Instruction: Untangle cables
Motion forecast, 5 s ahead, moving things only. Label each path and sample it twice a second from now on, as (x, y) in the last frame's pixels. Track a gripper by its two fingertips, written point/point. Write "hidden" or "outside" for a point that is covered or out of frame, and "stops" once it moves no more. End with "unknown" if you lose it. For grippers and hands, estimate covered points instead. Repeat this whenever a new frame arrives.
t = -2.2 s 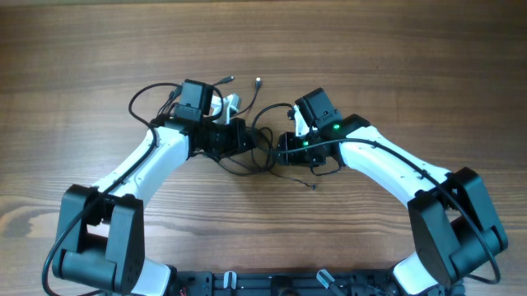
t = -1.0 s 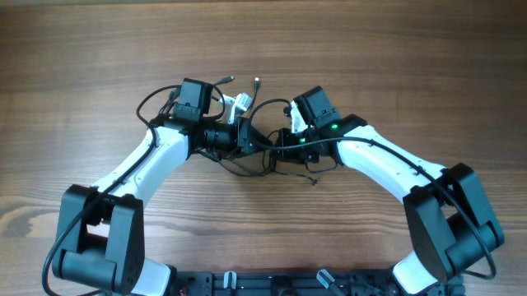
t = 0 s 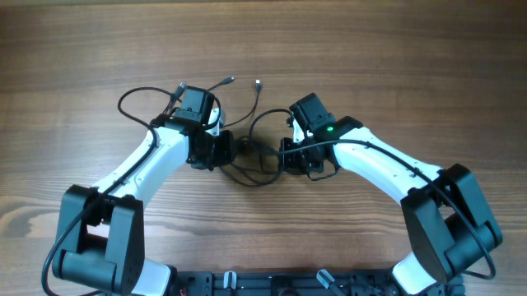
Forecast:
robot's left gripper: (231, 157)/(231, 157) (223, 161)/(223, 161) (220, 160)/(220, 160) (233, 168)/(233, 168) (233, 168)/(233, 168) (233, 168)/(233, 168) (225, 169)/(242, 165) (223, 144)/(246, 139) (229, 133)/(244, 131) (238, 131)/(239, 131) (218, 126)/(218, 126)
robot's right gripper: (281, 166)/(282, 166) (313, 166)/(313, 166) (288, 147)/(295, 148) (268, 141)/(279, 141) (268, 152)/(283, 151) (270, 154)/(278, 153) (273, 160)/(274, 160) stops

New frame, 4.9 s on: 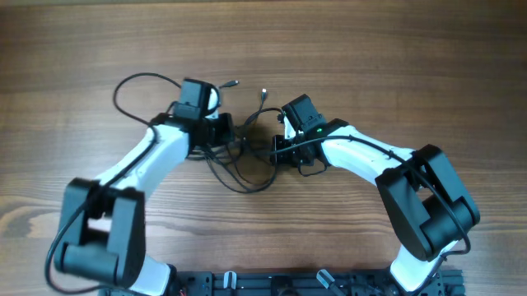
robot's left gripper: (228, 131)/(228, 131) (179, 119)/(180, 119) (158, 112)/(170, 105) (181, 129)/(197, 120) (186, 140)/(202, 131) (201, 140)/(214, 130) (202, 136)/(214, 126) (198, 137)/(211, 126) (205, 133)/(216, 123) (203, 134)/(215, 123) (209, 131)/(209, 131)

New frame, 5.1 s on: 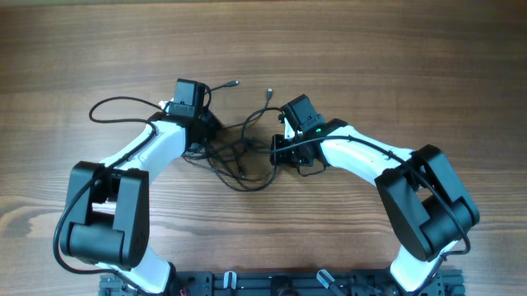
thin black cable: (230, 146) (230, 142) (230, 138) (230, 134) (230, 139) (231, 135) (232, 132) (236, 131) stops
thick black USB cable: (225, 148) (228, 145) (231, 143) (234, 140) (234, 145) (234, 146) (239, 144) (246, 145) stops
medium black cable: (215, 138) (218, 135) (221, 132) (224, 129) (224, 135) (225, 134) (227, 133) stops
robot's left gripper: (209, 131)/(209, 131) (170, 102)/(171, 102) (179, 88)/(180, 88) (202, 100)/(202, 100) (209, 113)/(209, 113) (227, 90)/(227, 90) (206, 99)/(215, 93) (196, 123)/(210, 108) (159, 157)/(180, 139) (152, 160)/(175, 141) (152, 161)/(175, 141)
robot's right gripper: (273, 159)/(274, 159) (273, 159)/(274, 159) (273, 159)/(274, 159) (273, 159)/(274, 159) (273, 159)/(274, 159) (274, 160)/(275, 160) (277, 159)/(278, 159) (309, 142)/(320, 146) (275, 150)/(290, 146) (245, 165)/(261, 156) (248, 161)/(259, 156)

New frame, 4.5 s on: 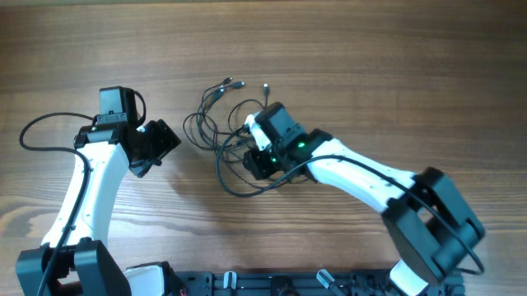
thin black cable: (236, 131) (236, 131) (236, 131) (236, 131) (236, 131) (238, 122) (240, 108) (296, 75) (330, 109) (355, 134) (358, 132)
thick black USB cable: (249, 146) (249, 146) (249, 146) (249, 146) (249, 146) (248, 145) (248, 145) (246, 141) (257, 142) (265, 142) (265, 142)
medium black cable: (230, 136) (230, 136) (230, 136) (230, 136) (230, 136) (230, 136) (230, 136) (231, 126) (248, 127) (261, 127) (261, 127)
robot's right gripper: (245, 165)/(261, 156) (248, 161)/(259, 156) (249, 161)/(259, 156) (248, 159)/(258, 154) (250, 160)/(259, 156) (257, 161)/(258, 161) (257, 83)/(258, 83) (331, 32)/(331, 32) (441, 88)/(441, 88) (367, 91)/(388, 99) (314, 124)/(328, 130)

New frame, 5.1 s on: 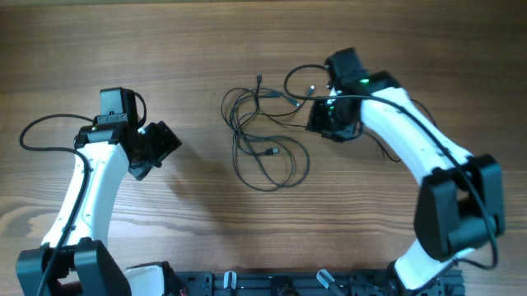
thin black cable: (361, 130) (359, 128) (358, 126) (355, 124) (354, 124) (353, 124) (344, 120) (347, 83) (368, 58) (443, 94) (482, 126)
thick black USB cable: (265, 142) (265, 142) (265, 142) (265, 142) (265, 142) (265, 142) (267, 144) (285, 146) (296, 146) stops
medium black cable: (261, 127) (261, 127) (261, 127) (261, 127) (261, 127) (261, 127) (264, 129) (284, 133) (296, 135) stops
robot's right gripper: (308, 128)/(322, 134) (306, 121)/(319, 132) (307, 126)/(319, 137) (295, 109)/(309, 119) (291, 102)/(312, 130) (305, 121)/(312, 135) (312, 133)/(312, 133) (339, 77)/(340, 77) (370, 60)/(370, 60) (503, 89)/(503, 89) outside

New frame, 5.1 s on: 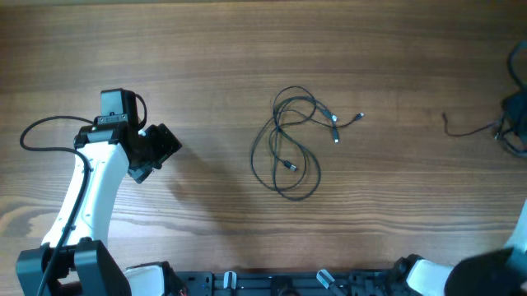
thick black USB cable: (296, 146) (296, 146) (296, 146) (296, 146) (296, 146) (296, 146) (296, 146) (296, 147) (294, 144) (279, 127) (265, 111)
medium black cable: (296, 135) (296, 135) (296, 135) (296, 135) (296, 135) (296, 135) (296, 135) (296, 135) (292, 134) (276, 129) (259, 123)
robot's right gripper: (513, 111)/(514, 112) (452, 100)/(474, 132) (428, 114)/(453, 145) (346, 116)/(380, 125) (275, 141)/(306, 134) (264, 149)/(292, 144) (265, 152)/(280, 149) (267, 143)/(273, 142) (274, 148)/(275, 148) (245, 85)/(246, 85) (247, 81)/(247, 81)

